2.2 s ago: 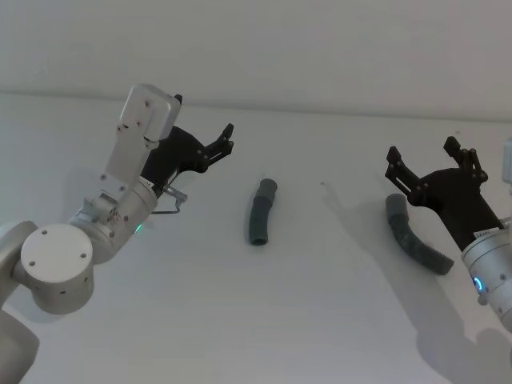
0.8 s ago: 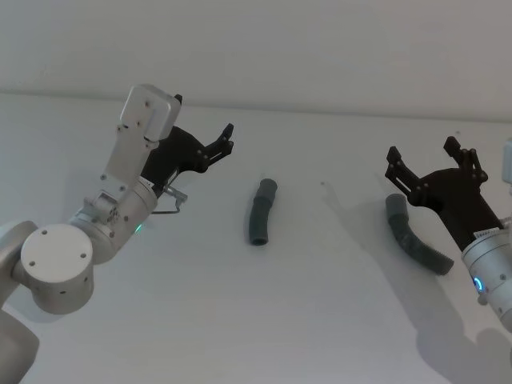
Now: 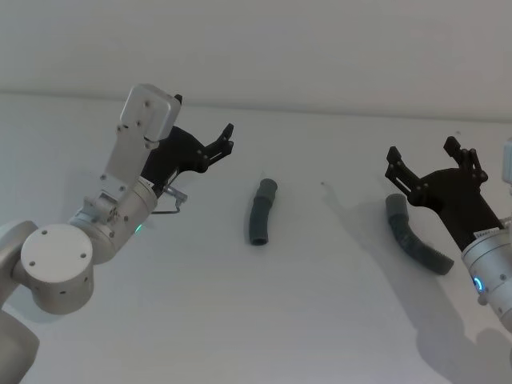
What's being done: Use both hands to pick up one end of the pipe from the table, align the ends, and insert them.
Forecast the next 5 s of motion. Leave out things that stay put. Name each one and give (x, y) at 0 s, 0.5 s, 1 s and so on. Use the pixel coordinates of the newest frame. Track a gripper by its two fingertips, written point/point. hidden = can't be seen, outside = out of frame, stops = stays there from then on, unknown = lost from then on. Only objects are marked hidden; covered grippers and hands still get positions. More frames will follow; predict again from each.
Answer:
grey hose with white connector: (261, 210) (261, 210) (261, 210) (261, 210) (261, 210) (261, 210) (261, 210) (261, 210) (261, 209) (260, 206) (242, 184)
robot's left gripper: (180, 98)/(230, 128) (180, 98)/(230, 128) (186, 95)/(233, 125) (188, 101)/(233, 129) (198, 116)/(244, 142) (200, 132)/(247, 159) (210, 143)/(254, 173) (225, 156)/(266, 188) (226, 172)/(266, 204) (227, 178)/(266, 209) (236, 166)/(276, 195)
robot's right gripper: (391, 149)/(447, 138) (391, 149)/(447, 138) (391, 149)/(447, 138) (392, 149)/(448, 138) (394, 153)/(449, 142) (386, 164)/(440, 151) (383, 181)/(435, 167) (388, 202)/(439, 187) (381, 217)/(429, 199) (375, 229)/(422, 211) (372, 233)/(419, 214)

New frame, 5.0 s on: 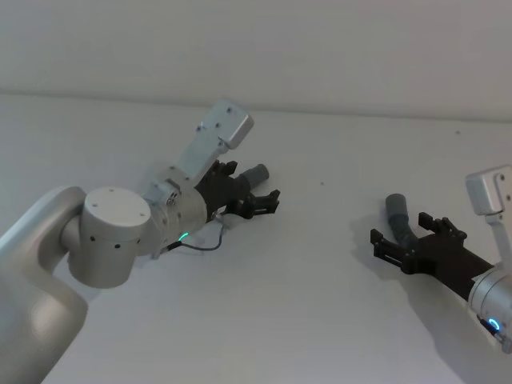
robot's left gripper: (236, 166)/(276, 195) (231, 164)/(271, 192) (215, 172)/(255, 199) (220, 168)/(258, 196) (234, 167)/(270, 195) (230, 176)/(267, 202) (227, 176)/(263, 203) stops
robot's right gripper: (372, 233)/(419, 214) (370, 232)/(417, 214) (370, 233)/(417, 215) (374, 229)/(421, 212) (375, 226)/(422, 210) (375, 225)/(422, 209) (375, 225)/(422, 208) (375, 225)/(422, 209) (377, 226)/(423, 209) (381, 223)/(418, 209) (393, 219)/(408, 213)

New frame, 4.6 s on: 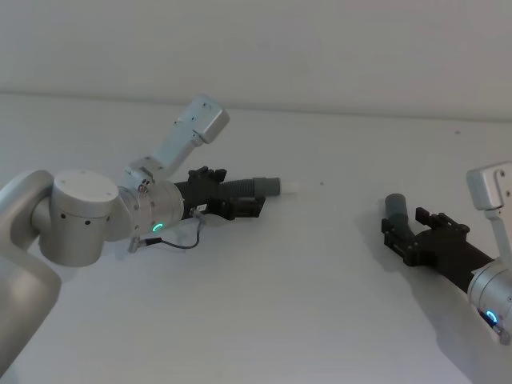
robot's left gripper: (225, 174)/(262, 202) (225, 174)/(262, 202) (225, 174)/(262, 202) (225, 174)/(262, 202) (225, 174)/(262, 202) (225, 174)/(262, 202) (225, 174)/(262, 202) (225, 174)/(262, 202) (225, 174)/(262, 202) (227, 175)/(260, 201) (234, 181)/(252, 194)
robot's right gripper: (383, 222)/(416, 210) (395, 218)/(407, 214) (398, 218)/(405, 215) (389, 220)/(411, 211) (377, 224)/(421, 208) (373, 227)/(419, 208) (373, 226)/(415, 209) (382, 221)/(405, 212) (390, 219)/(399, 216) stops

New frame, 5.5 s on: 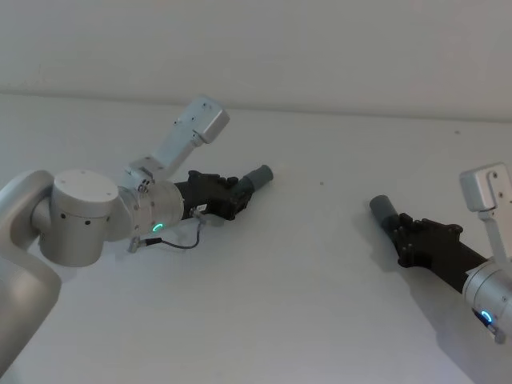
grey hose with white connector: (244, 186) (255, 164) (266, 142) (278, 119) (296, 107) (306, 104) stops
curved grey hose: (403, 234) (411, 219) (419, 205) (427, 191) (435, 176) (445, 163) (454, 149) (462, 134) (456, 140) (450, 140) (444, 126)
robot's left gripper: (237, 183)/(249, 192) (240, 176)/(252, 185) (252, 144)/(263, 155) (272, 112)/(280, 128) (291, 96)/(295, 116) (302, 90)/(300, 112) (302, 89)/(297, 112) stops
robot's right gripper: (391, 219)/(399, 216) (393, 216)/(400, 212) (402, 196)/(409, 191) (410, 180)/(417, 174) (415, 172)/(421, 164) (422, 163)/(427, 154) (431, 152)/(434, 143) (444, 144)/(447, 136) (445, 158)/(448, 152) (430, 156)/(433, 150) (422, 140)/(424, 132)

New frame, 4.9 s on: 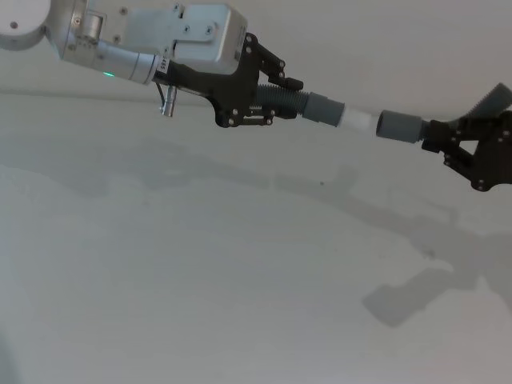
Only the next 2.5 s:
curved grey hose: (444, 126) (442, 126) (440, 127) (438, 127) (436, 126) (433, 125)
robot's right gripper: (423, 141)/(425, 133) (419, 141)/(420, 133) (418, 140)/(420, 133) (416, 142)/(418, 134) (413, 143)/(415, 135) (409, 141)/(411, 133)

